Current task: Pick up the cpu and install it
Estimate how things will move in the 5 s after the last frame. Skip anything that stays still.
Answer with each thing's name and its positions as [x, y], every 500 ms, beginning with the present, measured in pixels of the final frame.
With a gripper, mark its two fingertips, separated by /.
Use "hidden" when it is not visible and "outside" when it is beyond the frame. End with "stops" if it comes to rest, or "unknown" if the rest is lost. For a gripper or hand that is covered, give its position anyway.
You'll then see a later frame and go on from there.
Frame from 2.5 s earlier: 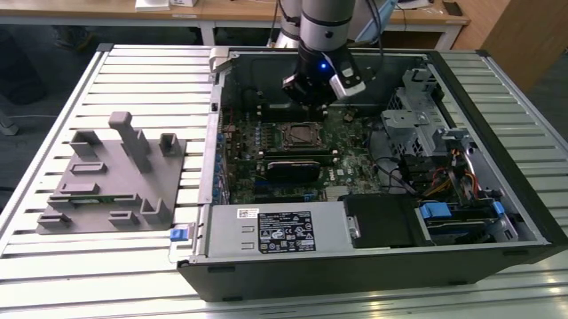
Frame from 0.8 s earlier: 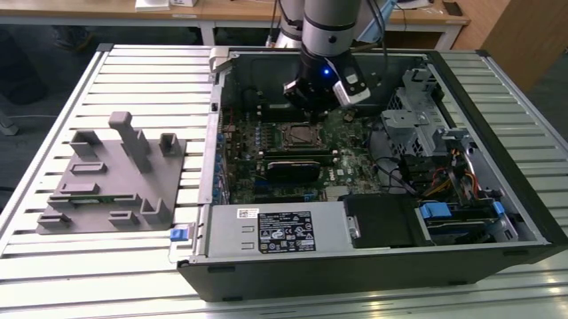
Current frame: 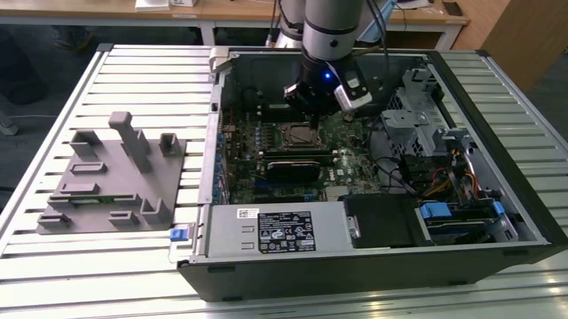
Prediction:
gripper: [313, 130]/[312, 130] [313, 132]/[313, 132] [312, 132]/[312, 132] [313, 136]/[313, 136] [312, 139]/[312, 139] [308, 141]/[308, 141] [304, 144]/[303, 144] [299, 144]/[298, 144] [298, 147]/[298, 147] [297, 150]/[297, 150] [296, 152]/[295, 152]

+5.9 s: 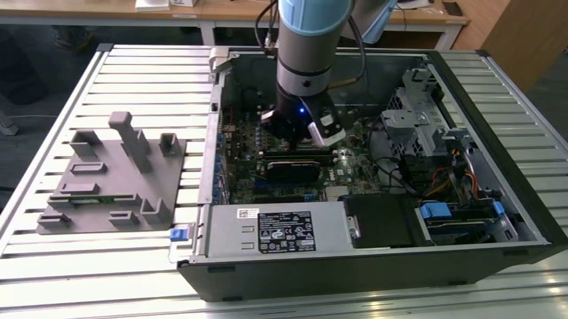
gripper: [292, 150]/[292, 150] [291, 153]/[290, 153] [288, 154]/[287, 154] [286, 154]/[286, 154] [286, 154]/[285, 154] [284, 154]/[284, 154] [283, 154]/[283, 154] [283, 153]/[283, 153] stops

